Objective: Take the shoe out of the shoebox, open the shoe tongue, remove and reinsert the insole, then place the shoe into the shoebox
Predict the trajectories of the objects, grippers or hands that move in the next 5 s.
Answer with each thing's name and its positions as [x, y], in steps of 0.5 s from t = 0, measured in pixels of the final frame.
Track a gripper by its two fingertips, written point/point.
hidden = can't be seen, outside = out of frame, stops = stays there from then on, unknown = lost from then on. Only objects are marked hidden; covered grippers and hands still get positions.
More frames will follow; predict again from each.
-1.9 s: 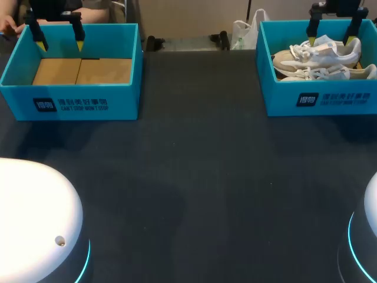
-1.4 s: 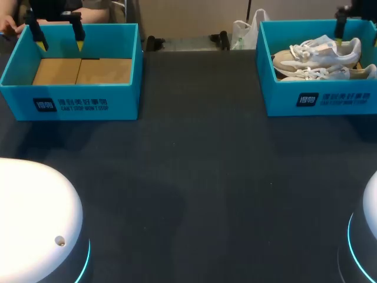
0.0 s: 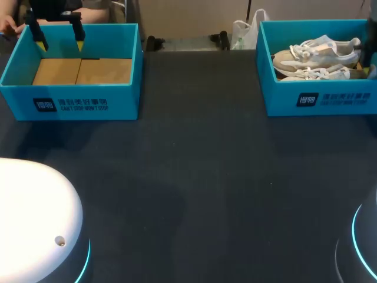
white sneaker: [330, 80] [333, 73] [335, 66] [338, 59] [338, 35] [338, 28] [325, 36] [302, 47] [270, 63] [236, 89] [214, 122]
robot's right gripper: [367, 75]/outside [366, 84]/outside [375, 80]/outside outside outside outside outside [357, 34]/[361, 33] [328, 53]/[332, 52] [294, 84]/[297, 83] [273, 116]/[277, 116]

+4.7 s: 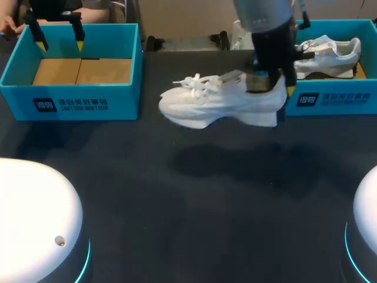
white sneaker: [223, 101] [208, 136] [203, 151] [203, 158] [203, 165] [206, 171] [210, 175] stops
robot's right gripper: [285, 96]/[288, 95] [269, 131]/[273, 131] [267, 147]/[271, 147] [267, 147]/[271, 147] [258, 157]/[262, 156] [262, 165]/[265, 165] [265, 172]/[268, 172] [254, 169]/[275, 169] [244, 159]/[277, 153] [249, 161]/[277, 143] [248, 160]/[269, 135]

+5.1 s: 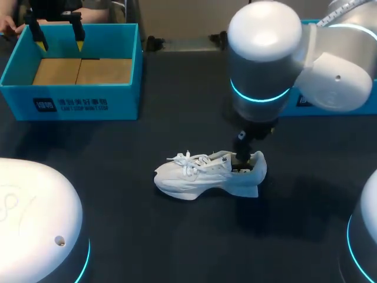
robot's right gripper: [247, 160]/[266, 134] [256, 160]/[260, 129] [273, 160]/[263, 129] [288, 159]/[277, 129] [291, 168]/[283, 137] [293, 169]/[285, 138] [287, 174]/[281, 145] [284, 179]/[282, 153] [280, 187]/[281, 161] [272, 191]/[274, 165] [258, 189]/[259, 164]

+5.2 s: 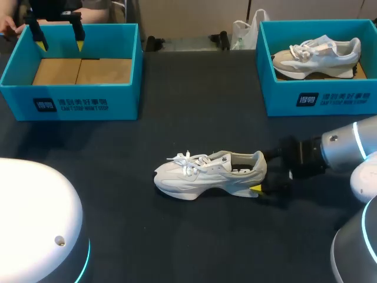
robot's left gripper: [48, 49]/[79, 49] [49, 49]/[79, 49] [49, 49]/[79, 49] [49, 49]/[79, 49] [62, 53]/[94, 50] [92, 69]/[125, 66] [123, 84]/[155, 83] [145, 102]/[178, 100] [165, 122]/[198, 123] [187, 129]/[220, 130] [201, 143]/[233, 145]
robot's right gripper: [252, 190]/[253, 165] [244, 191]/[245, 166] [243, 186]/[243, 164] stops

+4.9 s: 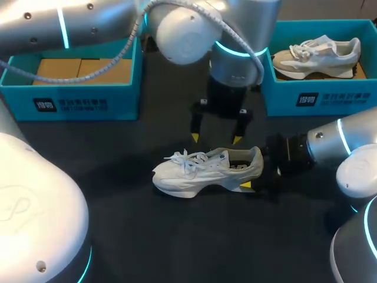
robot's left gripper: [199, 140]/[231, 141] [206, 151]/[237, 154] [202, 156]/[232, 161] [198, 160]/[227, 167] [187, 156]/[216, 164] [191, 151]/[210, 158] [190, 153]/[191, 153] [174, 156]/[176, 157] [162, 163]/[164, 163] [152, 168]/[158, 170] [142, 166]/[155, 170]

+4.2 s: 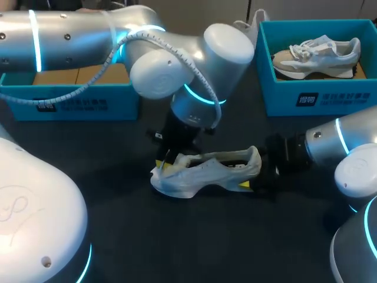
robot's left gripper: [159, 166]/[160, 167] [146, 166]/[158, 170] [141, 161]/[158, 166] [141, 143]/[171, 153] [150, 124]/[180, 139] [160, 103]/[186, 126] [172, 93]/[187, 119] [189, 110]/[189, 117] [210, 128]/[210, 128] [223, 142]/[223, 142] [226, 149]/[226, 149]

